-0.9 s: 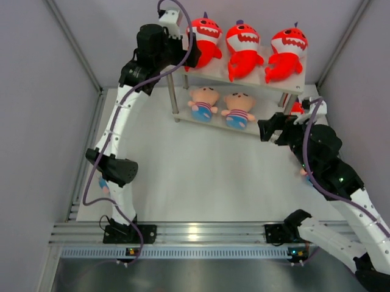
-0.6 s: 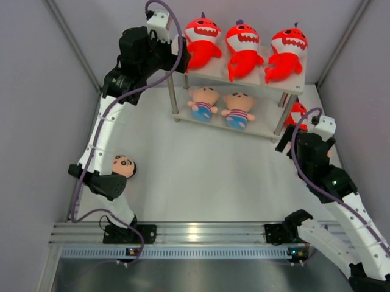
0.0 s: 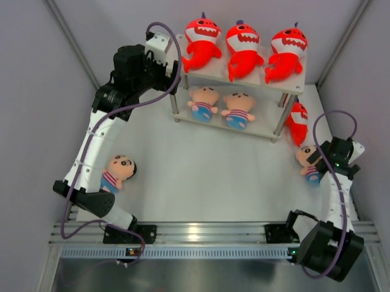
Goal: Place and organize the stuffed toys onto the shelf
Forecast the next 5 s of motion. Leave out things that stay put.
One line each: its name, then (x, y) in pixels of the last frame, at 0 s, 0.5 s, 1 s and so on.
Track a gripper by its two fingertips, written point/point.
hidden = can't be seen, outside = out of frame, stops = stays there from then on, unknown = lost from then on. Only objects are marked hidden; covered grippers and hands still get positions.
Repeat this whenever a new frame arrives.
boy doll in striped shirt: (311, 164) (308, 159) (309, 148) (272, 143) (263, 127) (259, 119) (249, 110) (262, 112) (259, 113) stops
boy doll in striped shirt: (238, 109) (238, 109) (238, 109) (238, 109) (238, 109) (236, 109) (227, 105) stops
robot's left gripper: (156, 67)/(180, 78) (154, 69)/(178, 81) (150, 74)/(173, 85) (136, 74)/(160, 85) (119, 81)/(144, 91) (118, 81)/(143, 91) (118, 81)/(143, 92) stops
robot's right gripper: (316, 162)/(334, 178) (307, 163)/(321, 174) (314, 159)/(314, 160) (277, 153)/(278, 153) (265, 137)/(266, 137) (259, 126)/(259, 127) (246, 120)/(247, 120) (260, 122)/(261, 123) (256, 120)/(264, 128) (254, 118)/(266, 129) (254, 109)/(269, 122)

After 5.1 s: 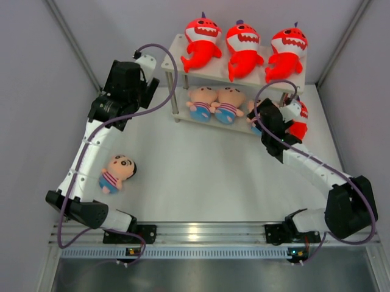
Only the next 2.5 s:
boy doll in striped shirt: (260, 115) (260, 115) (261, 113) (260, 107) stops
robot's left gripper: (116, 83)/(141, 94) (111, 92)/(135, 102) (89, 105)/(114, 113) (89, 107)/(114, 114) (101, 128)/(124, 133) (99, 146)/(121, 148)
robot's right gripper: (254, 110)/(270, 123) (259, 136)/(260, 136) (259, 133)/(259, 133) (255, 124)/(256, 124) (258, 144)/(278, 152) (306, 159)/(323, 177)

